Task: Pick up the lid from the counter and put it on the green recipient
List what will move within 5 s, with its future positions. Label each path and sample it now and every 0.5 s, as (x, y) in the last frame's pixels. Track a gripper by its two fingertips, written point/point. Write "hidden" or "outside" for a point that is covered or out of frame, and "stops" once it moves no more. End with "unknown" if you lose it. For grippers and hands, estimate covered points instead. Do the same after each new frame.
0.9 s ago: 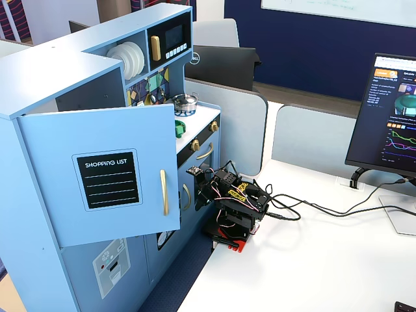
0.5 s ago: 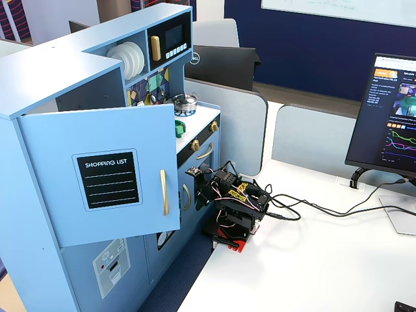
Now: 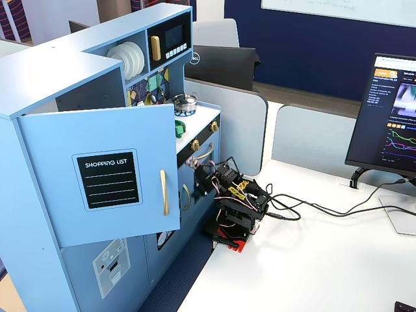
green pot: (171, 128) (171, 128) (171, 128) (171, 128) (171, 128) (171, 128) (170, 128) (170, 126) (162, 104) (145, 105) (137, 110)
black robot gripper: (194, 203)/(196, 201) (179, 148)/(181, 146) (175, 140)/(179, 138) (170, 135)/(177, 131) (165, 134)/(174, 128) (163, 132)/(172, 127) (164, 132)/(168, 128) (164, 130)/(167, 128) (164, 108)/(168, 106) (152, 108)/(156, 105) (146, 112)/(149, 110)

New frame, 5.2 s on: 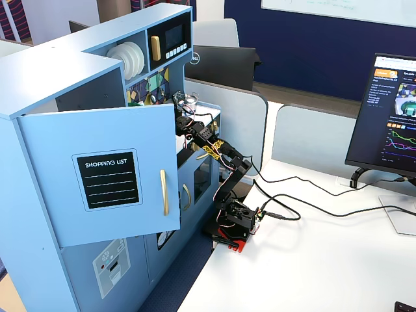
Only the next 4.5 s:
black robot gripper: (144, 114)/(147, 111) (142, 120)/(145, 117) (142, 123)/(146, 120) (144, 124)/(152, 118) (150, 124)/(158, 118) (166, 147)/(174, 140) (178, 183)/(182, 179) (185, 194)/(188, 191) (192, 206)/(194, 203) (196, 213)/(198, 211)

